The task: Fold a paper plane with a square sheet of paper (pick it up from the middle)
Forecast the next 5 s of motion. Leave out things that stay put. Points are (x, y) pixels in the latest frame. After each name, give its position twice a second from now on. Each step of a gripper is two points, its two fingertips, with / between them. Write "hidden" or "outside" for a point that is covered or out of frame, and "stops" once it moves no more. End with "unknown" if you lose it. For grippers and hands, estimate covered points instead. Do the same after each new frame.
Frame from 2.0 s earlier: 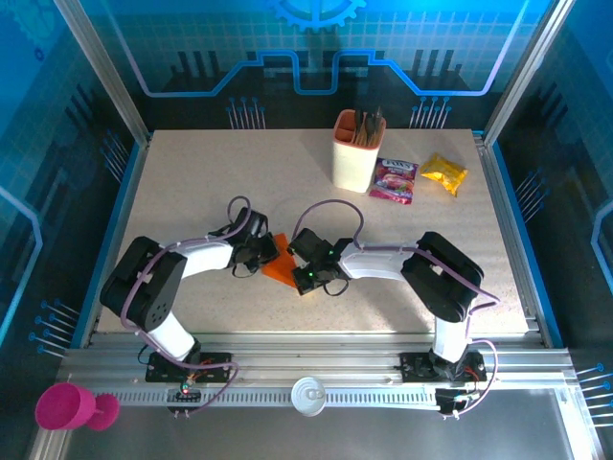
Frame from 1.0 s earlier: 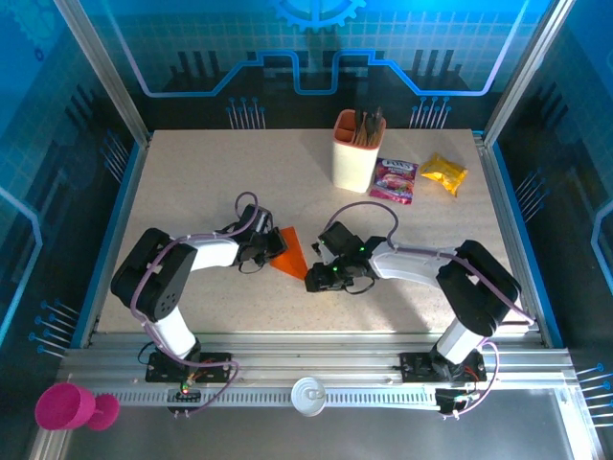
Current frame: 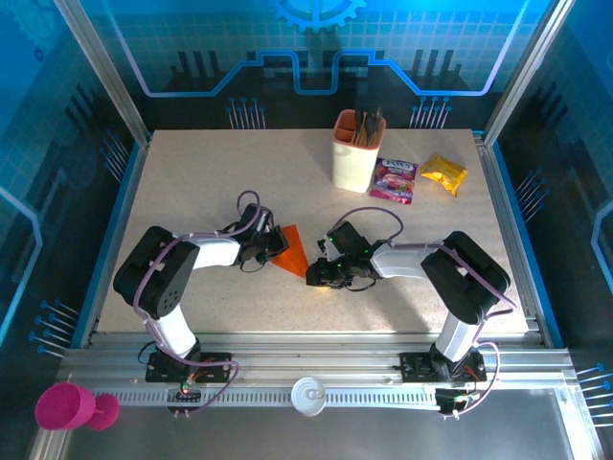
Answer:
orange folded paper: (290, 253) (291, 252) (292, 251) (293, 250) (293, 250) (293, 250) (302, 246) (349, 213) hidden hidden (351, 255)
robot's left gripper: (285, 246)/(285, 246) (286, 246)/(286, 245) (286, 246)/(286, 245) (287, 245)/(287, 245) (287, 245)/(287, 245) (287, 244)/(287, 244) (283, 247)/(285, 246) (256, 236)/(272, 225) (227, 248)/(254, 231) (217, 256)/(244, 238) (220, 258)/(246, 239)
robot's right gripper: (308, 283)/(316, 284) (310, 276)/(316, 278) (307, 272)/(313, 274) (308, 273)/(314, 275) (311, 277)/(317, 279) (303, 272)/(308, 274) (310, 273)/(311, 273) (356, 239)/(356, 239) (406, 247)/(406, 247) (367, 274)/(367, 274) (332, 292)/(343, 278)

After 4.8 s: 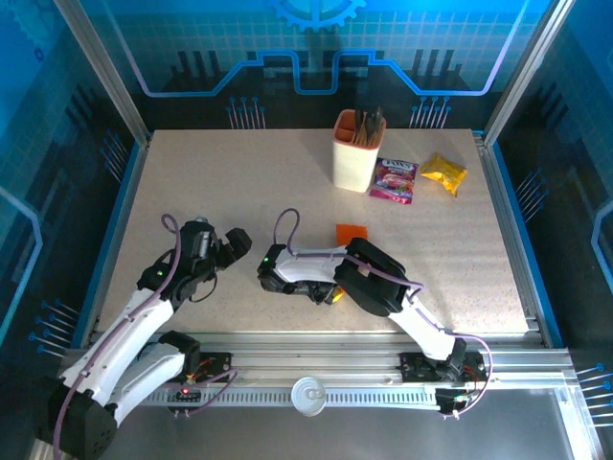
orange folded paper: (351, 255) (351, 255) (351, 255) (351, 255) (348, 255) (342, 255) (331, 256) (329, 257) (333, 266) stops
robot's left gripper: (217, 259)/(244, 240) (227, 255)/(253, 237) (286, 241)/(317, 236) (333, 253)/(364, 258) (347, 259)/(375, 265) (336, 258)/(363, 262) (325, 261)/(350, 268) (322, 259)/(346, 266) (327, 269)/(349, 277) stops
robot's right gripper: (344, 291)/(351, 279) (328, 266)/(347, 256) (359, 241)/(380, 244) (384, 245)/(403, 255) (383, 256)/(400, 267) (377, 264)/(391, 275) (353, 268)/(361, 274) (348, 265)/(356, 273) (356, 257)/(363, 265) (347, 271)/(354, 278) (344, 269)/(349, 274)

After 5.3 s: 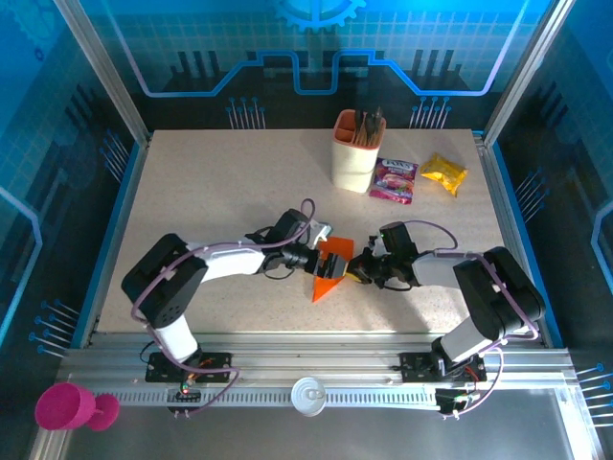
robot's left gripper: (322, 262)/(344, 269) (313, 270)/(332, 285) (315, 277)/(330, 292) (317, 276)/(329, 289) (322, 279)/(326, 283) (324, 282)/(325, 283) (329, 289)/(329, 290) (328, 283)/(328, 283) stops
robot's right gripper: (346, 272)/(346, 272) (345, 271)/(345, 271) (345, 268)/(345, 268) (345, 267)/(345, 267) (344, 269)/(345, 269) (352, 263)/(357, 266) (348, 242)/(348, 242) (333, 262)/(333, 262) (330, 261)/(330, 261) (332, 264)/(332, 264) (335, 247)/(335, 247)

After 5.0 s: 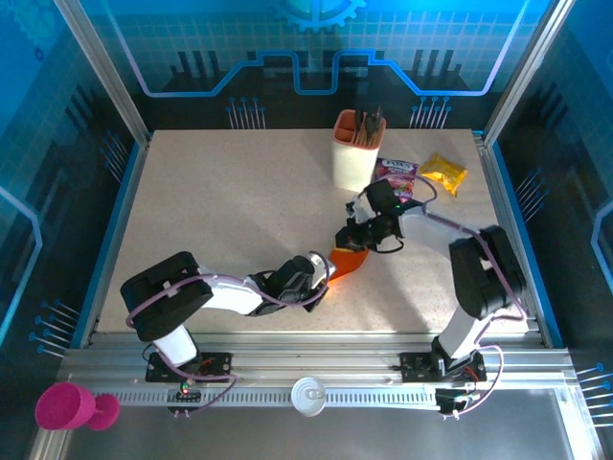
orange folded paper: (342, 264) (336, 264) (332, 264) (331, 264) (330, 264) (330, 264) (329, 264) stops
robot's left gripper: (325, 286)/(325, 286) (323, 285)/(323, 285) (322, 284)/(322, 284) (321, 283)/(321, 283) (321, 283)/(321, 283) (321, 282)/(321, 283) (321, 283)/(321, 283) (321, 282)/(321, 283) (321, 282)/(321, 282) (320, 282)/(321, 282) (312, 269)/(317, 271)
robot's right gripper: (335, 248)/(335, 248) (350, 261)/(364, 266) (342, 268)/(357, 273) (348, 272)/(348, 273) (340, 274)/(340, 274) (334, 267)/(334, 267) (332, 265)/(332, 265) (329, 265)/(330, 265) stops

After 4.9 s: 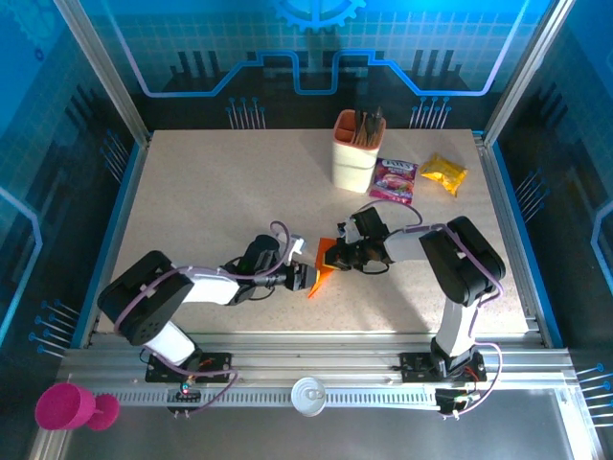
robot's left gripper: (310, 270)/(319, 274) (330, 268)/(330, 268) (329, 277)/(329, 277) (327, 281)/(327, 281) (322, 284)/(322, 284) (313, 291)/(313, 291) (329, 282)/(329, 282) (324, 292)/(324, 292) (318, 294)/(318, 295) (304, 301)/(305, 301) (326, 279)/(327, 279)

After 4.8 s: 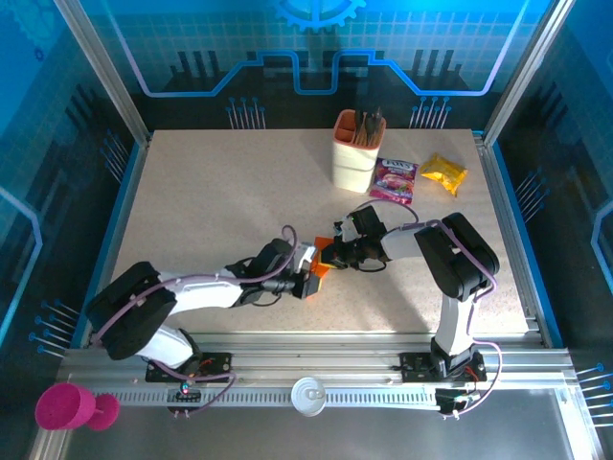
orange folded paper: (321, 264) (321, 264) (322, 264) (324, 263) (324, 263) (324, 263) (324, 262) (323, 261) (330, 250) (335, 245) (330, 255)
robot's left gripper: (320, 283)/(320, 283) (319, 281)/(319, 281) (317, 282)/(317, 282) (318, 282)/(318, 282) (317, 282)/(318, 282) (318, 282)/(318, 282) (318, 282)/(318, 282) (318, 282)/(319, 282) (318, 282)/(319, 282) (317, 282)/(318, 283) (327, 263)/(327, 264)
robot's right gripper: (322, 267)/(322, 267) (322, 267)/(322, 267) (323, 265)/(323, 265) (334, 257)/(334, 257) (322, 276)/(323, 276) (324, 274)/(324, 274) (328, 265)/(328, 265) (333, 259)/(333, 259) (339, 247)/(339, 247) (349, 236)/(349, 236) (338, 253)/(338, 253)

